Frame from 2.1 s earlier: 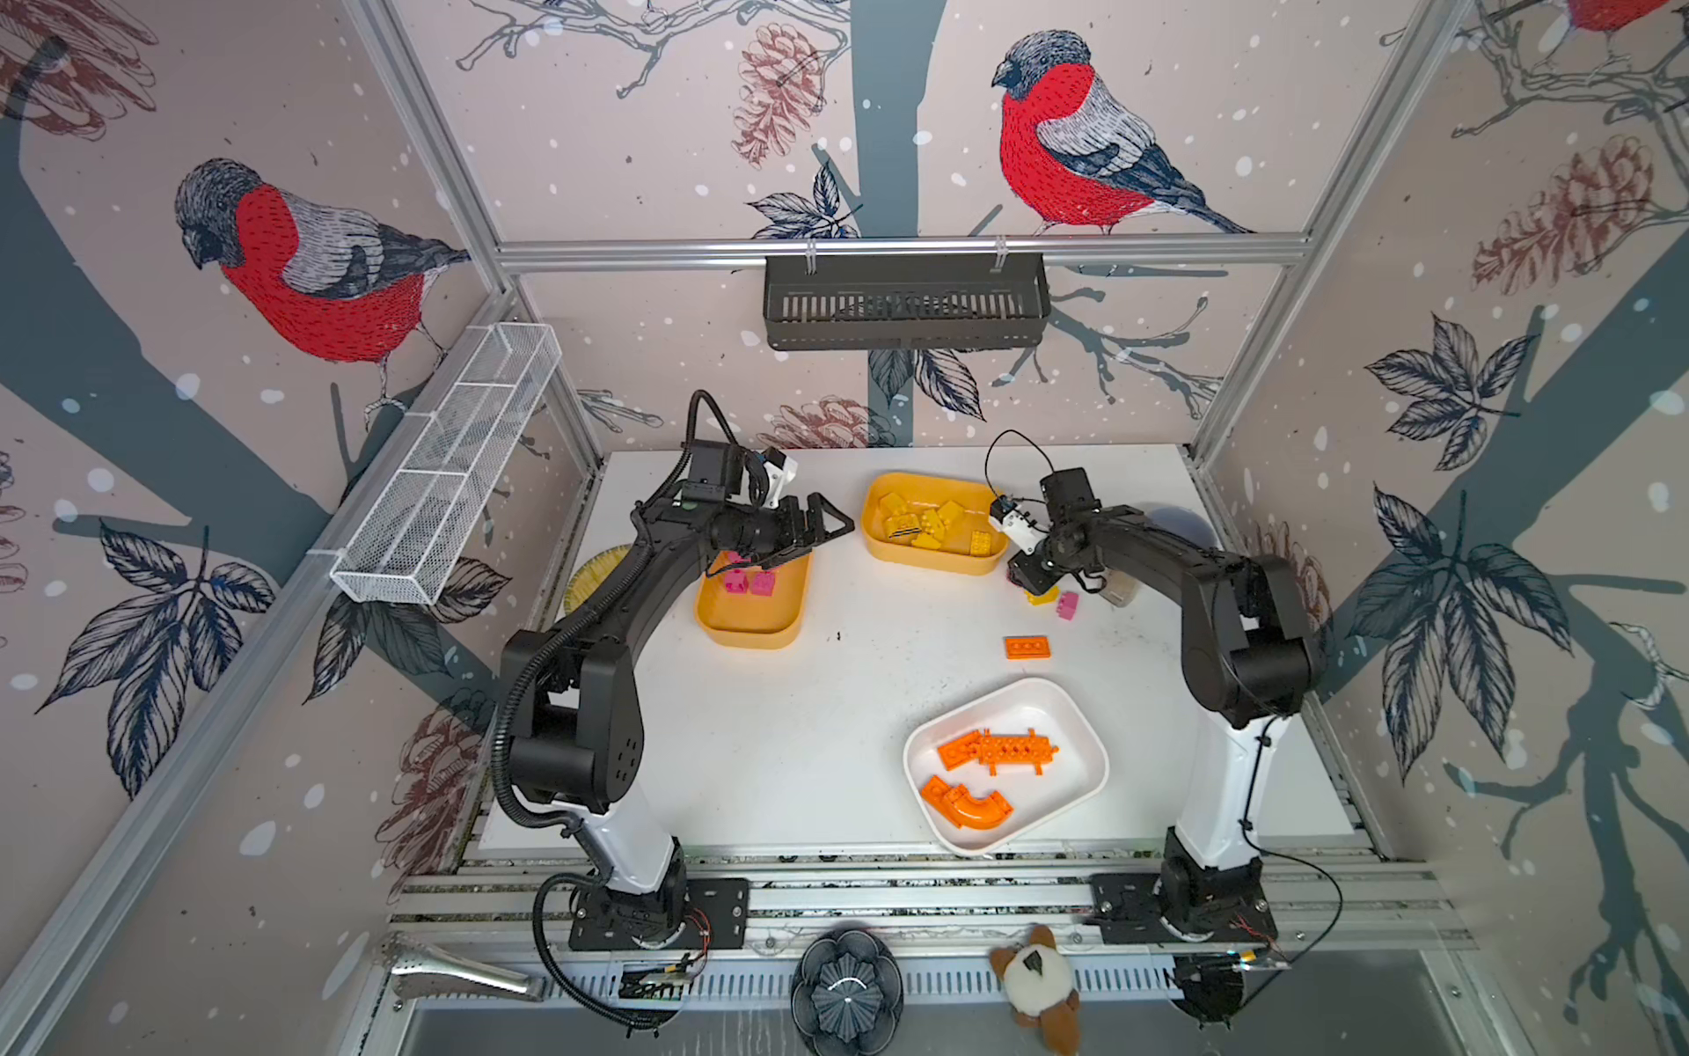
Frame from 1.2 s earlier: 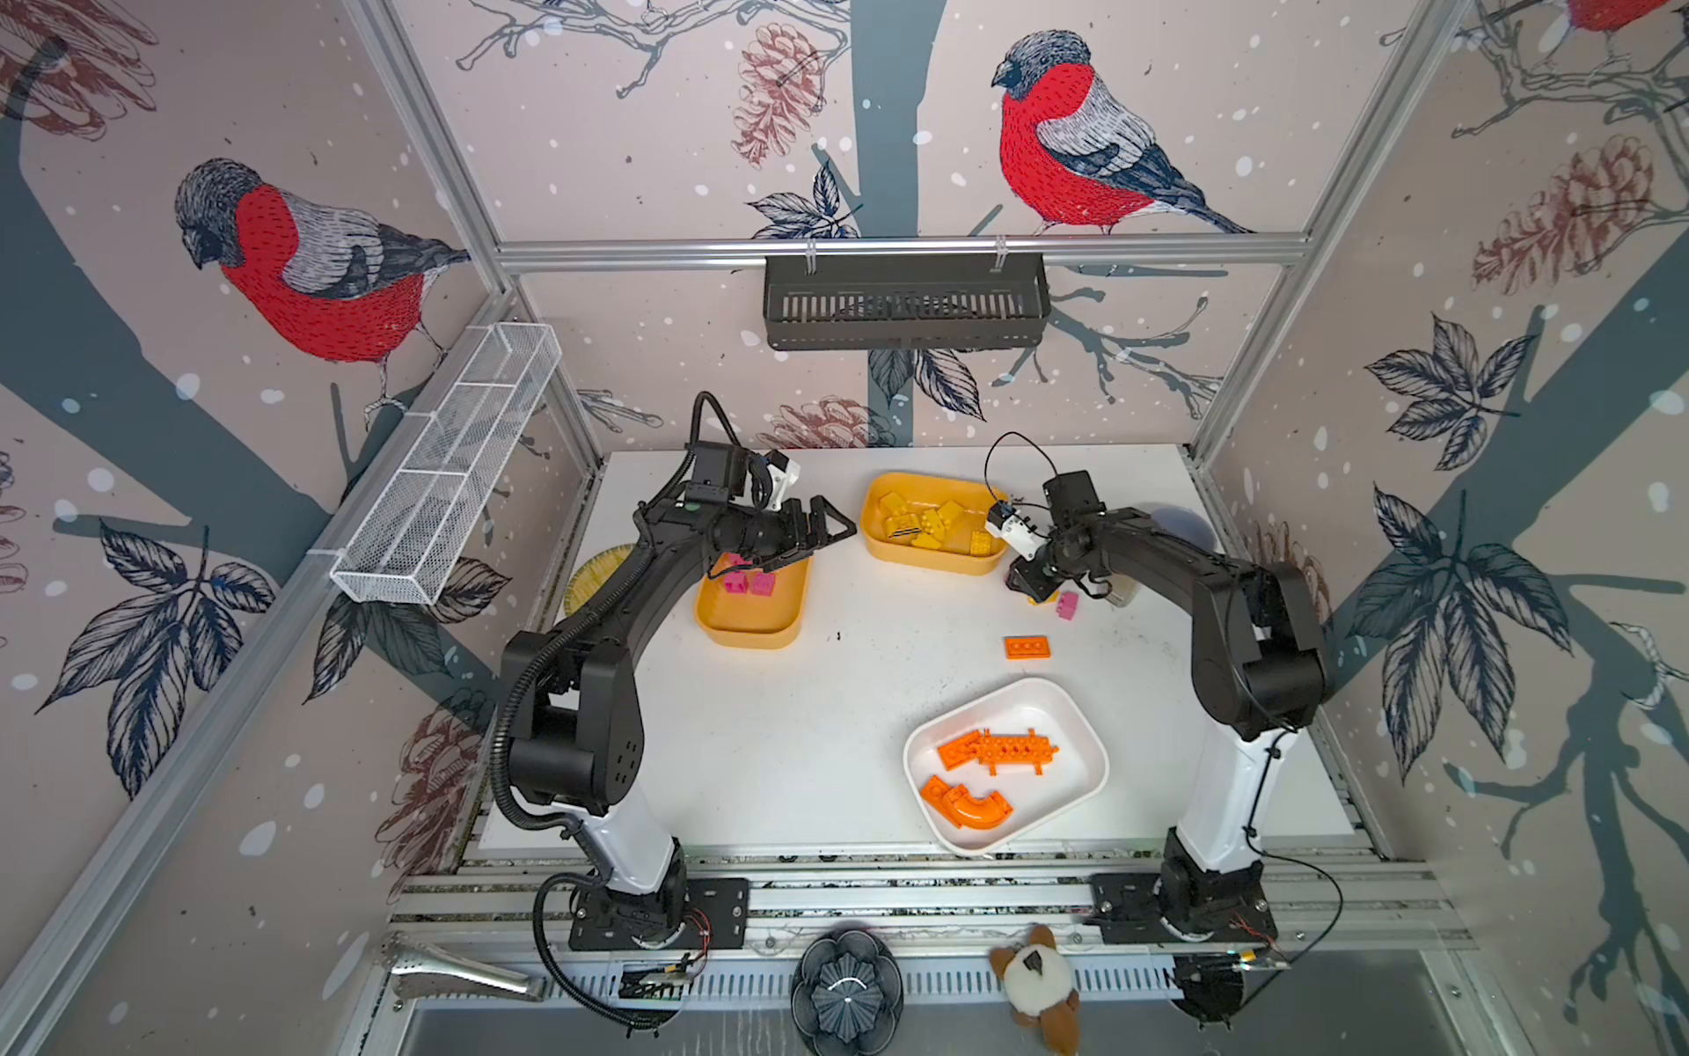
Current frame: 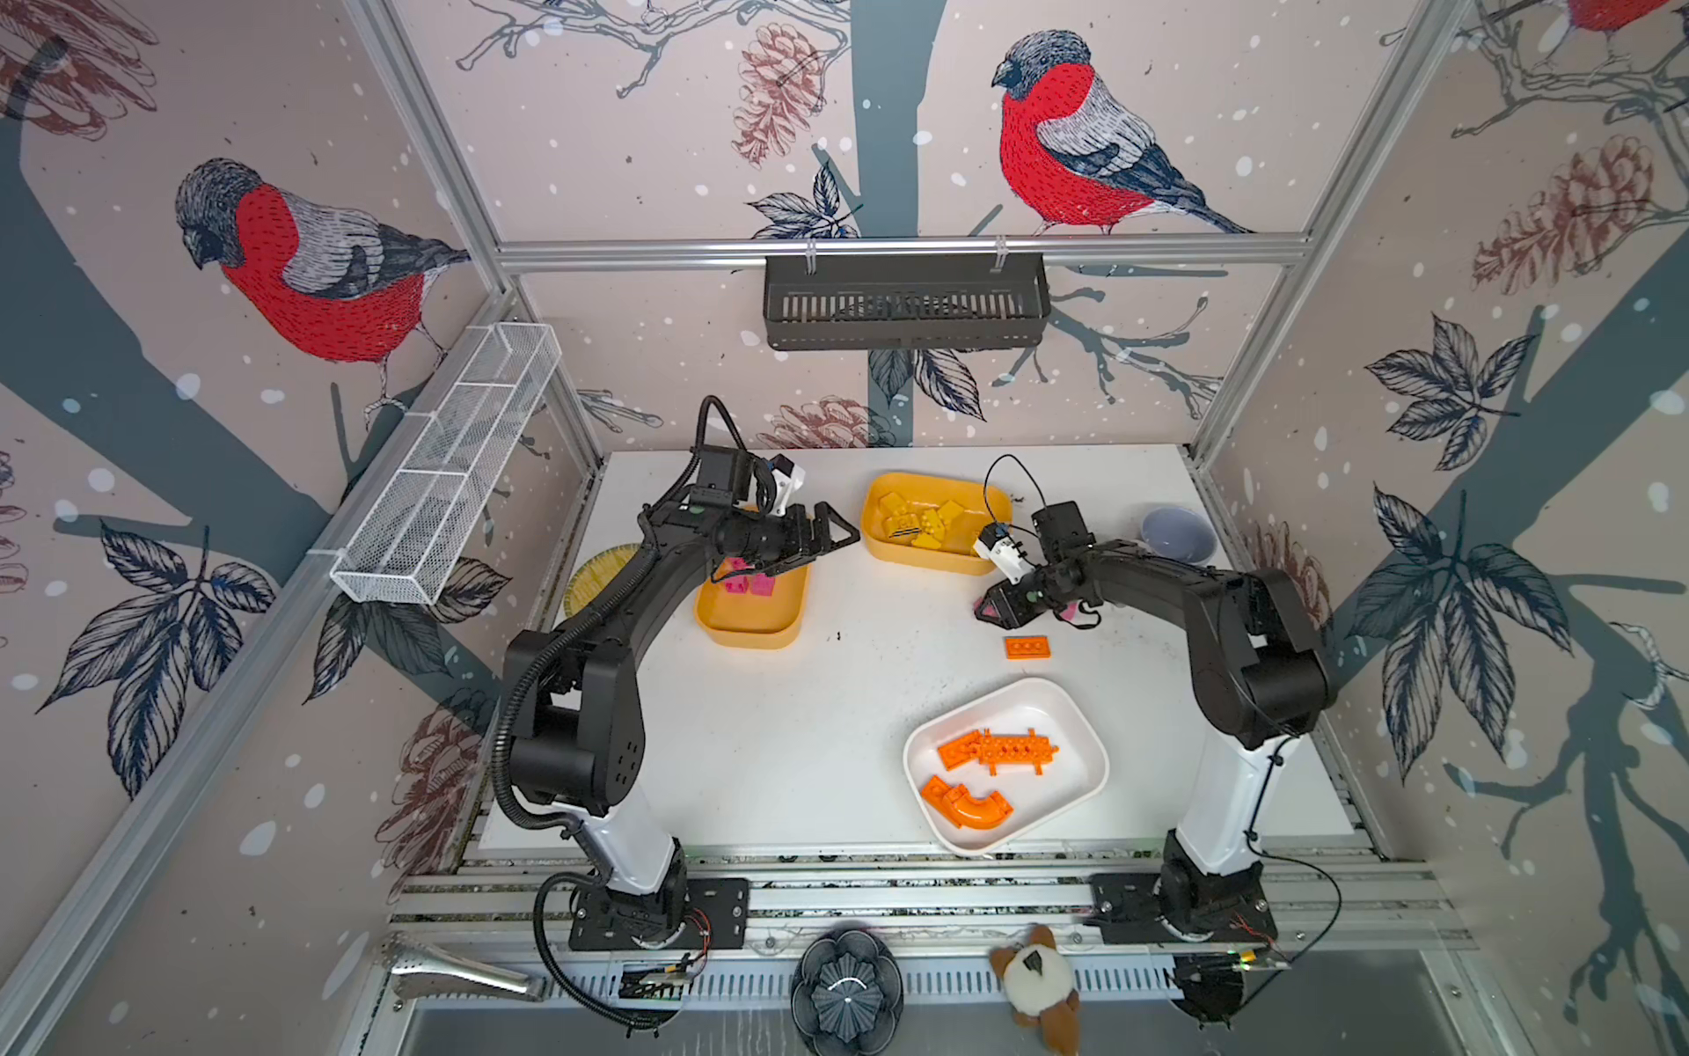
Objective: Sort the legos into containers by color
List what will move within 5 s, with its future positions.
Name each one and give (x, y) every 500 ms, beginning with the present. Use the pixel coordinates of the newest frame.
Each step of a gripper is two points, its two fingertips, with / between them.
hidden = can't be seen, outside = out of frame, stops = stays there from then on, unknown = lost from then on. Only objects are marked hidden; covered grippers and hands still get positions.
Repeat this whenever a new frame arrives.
small pink lego brick: (992, 610) (998, 605) (995, 607) hidden (860, 570) (801, 555) (784, 544) stops
robot's left gripper: (817, 554)/(858, 536) (818, 555)/(859, 538) (819, 556)/(860, 539) (819, 557)/(860, 540) (768, 548)/(813, 530) (708, 575)/(756, 550) (712, 584)/(759, 559) (751, 581)/(793, 555) (771, 570)/(811, 546) stops
robot's right gripper: (980, 608)/(995, 599) (987, 600)/(1004, 592) (981, 606)/(1000, 596) (987, 600)/(995, 596) (888, 584)/(895, 577) (793, 569)/(801, 562) (789, 547)/(812, 529) (912, 548)/(946, 538) (1006, 569)/(1051, 578) (1024, 560)/(1050, 593) (1029, 568)/(1049, 595)

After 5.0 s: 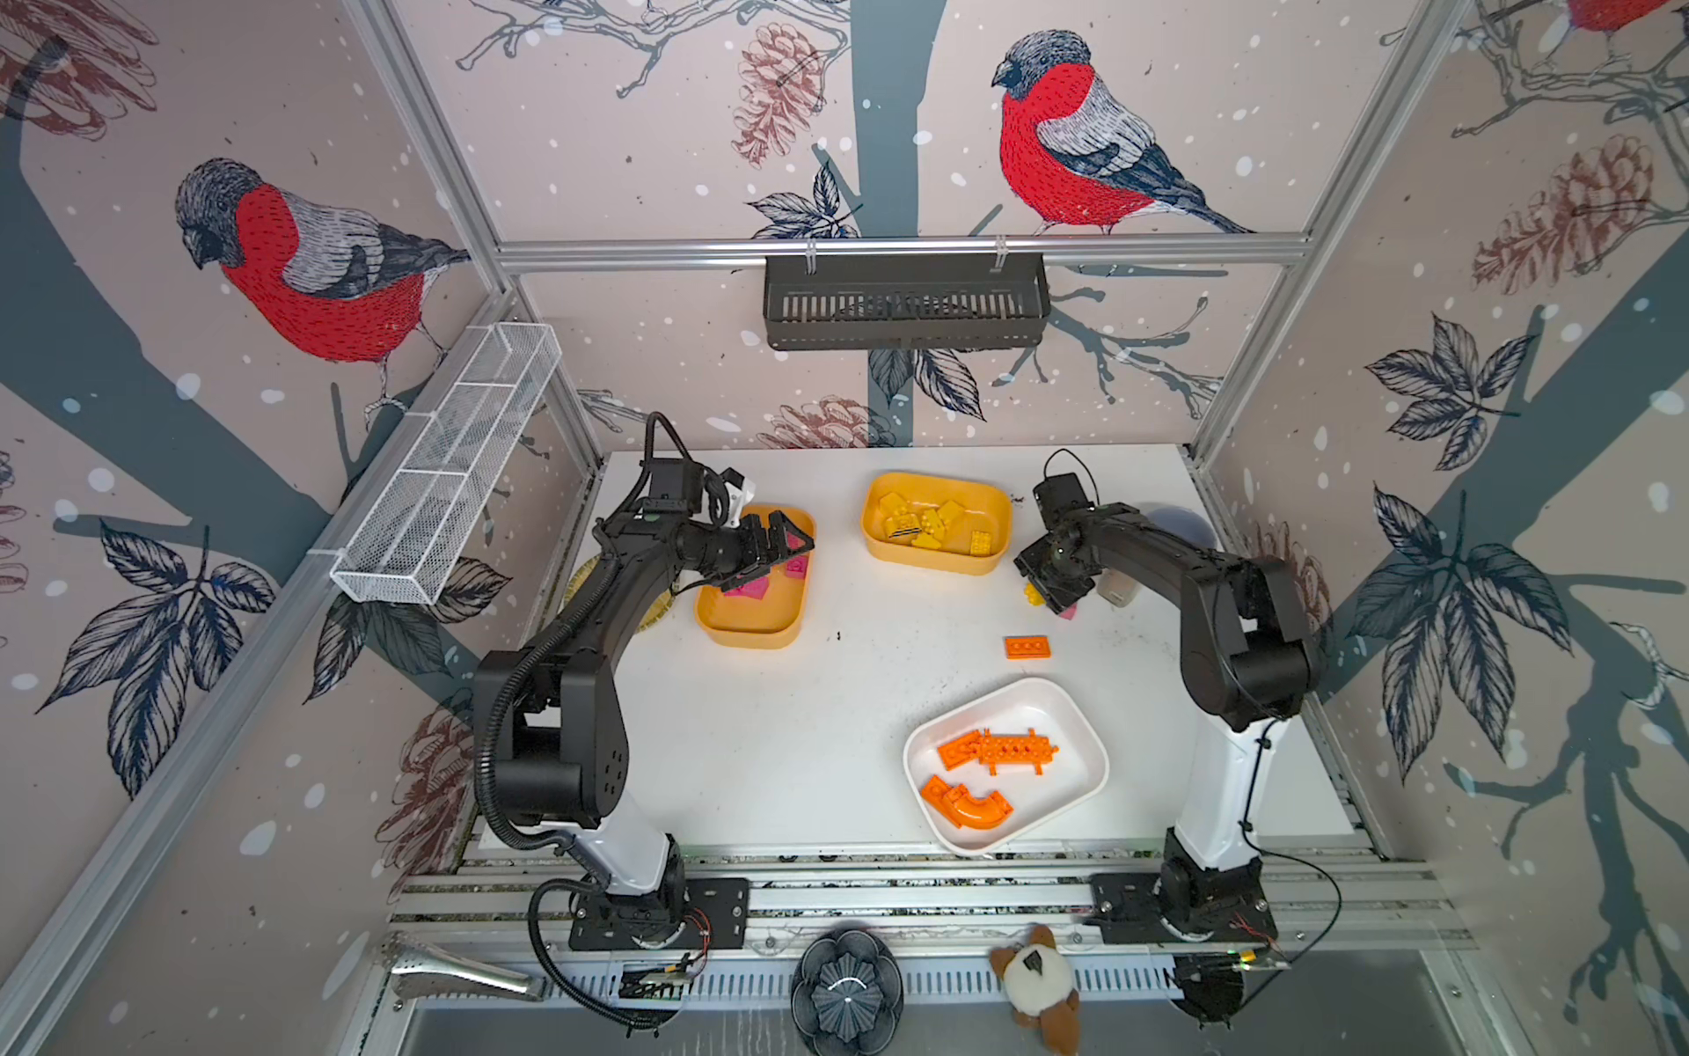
small yellow lego brick: (1040, 594) (1032, 591) (1002, 552) (983, 534) (982, 544) (982, 544) (982, 544) hidden hidden hidden hidden
small pink lego brick: (1066, 605) (1066, 605) (1066, 605) (1066, 605) (1066, 605) (1066, 605) (1066, 605) (1002, 595) (896, 579) (789, 562) (794, 565)
robot's left gripper: (770, 566)/(812, 544) (770, 566)/(812, 544) (771, 564)/(812, 541) (771, 559)/(812, 537) (770, 564)/(811, 540) (776, 564)/(815, 540) (776, 562)/(815, 539) (774, 562)/(815, 540) (712, 553)/(757, 528) (682, 560)/(731, 533) (691, 570)/(738, 542)
robot's right gripper: (1029, 568)/(1049, 595) (1035, 573)/(1048, 588) (1009, 523)/(1024, 535) (974, 493)/(991, 503) (987, 499)/(1022, 520) (1048, 580)/(1084, 601) (1058, 587)/(1082, 603) (1059, 588)/(1071, 595) (893, 533)/(905, 538) (780, 554)/(790, 558) (794, 543)/(822, 551)

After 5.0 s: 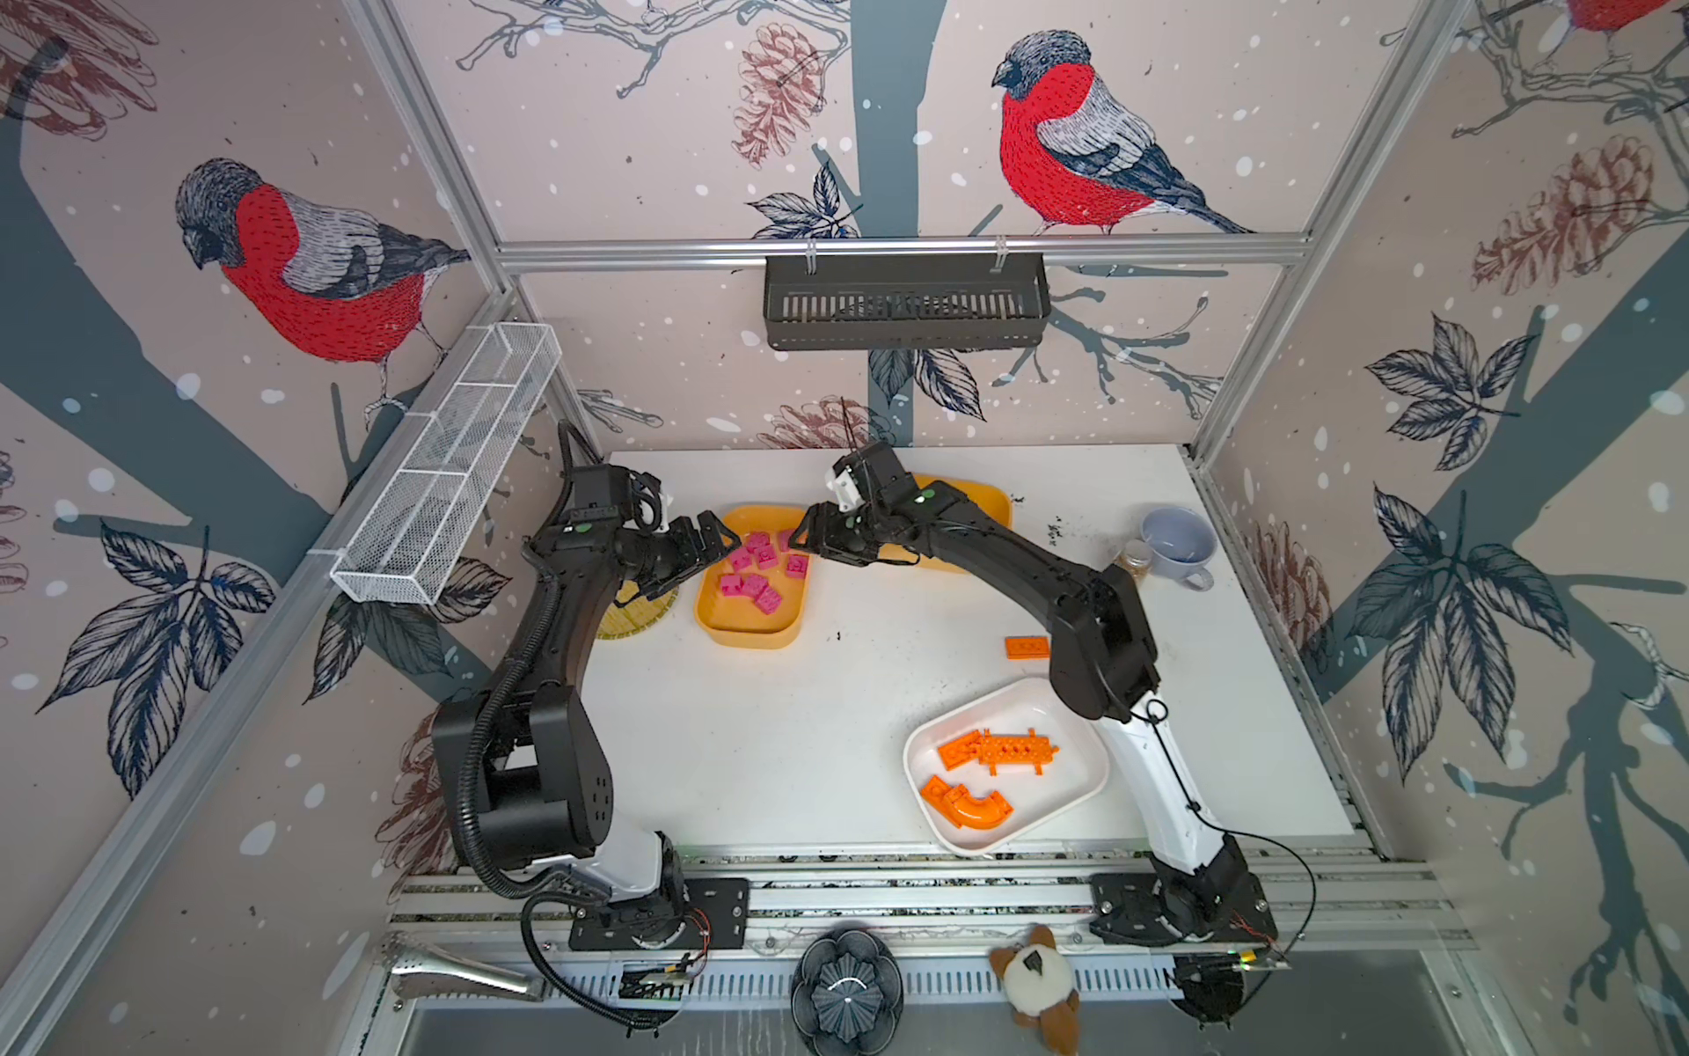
rectangular orange lego brick: (1027, 647) (1027, 647) (1027, 647) (1027, 647) (1027, 647) (1027, 641) (1019, 629) (1020, 700) (1024, 731) stops
robot's left gripper: (691, 570)/(738, 542) (754, 570)/(797, 547) (785, 560)/(826, 539) (788, 561)/(830, 542) (785, 565)/(828, 546) (784, 570)/(828, 550) (787, 569)/(830, 549) (808, 568)/(849, 550) (782, 550)/(830, 537) (628, 604)/(688, 582) (620, 625)/(682, 609)
robot's right gripper: (794, 543)/(822, 551) (927, 560)/(966, 561) (1001, 622)/(1035, 593) (1041, 658)/(1065, 623) (1028, 651)/(1045, 617) (1021, 642)/(1028, 628) (1007, 625)/(1014, 611) (1015, 724)/(1020, 705) (1023, 669)/(1052, 631) (1084, 597)/(1146, 592) (1112, 594)/(1176, 601)

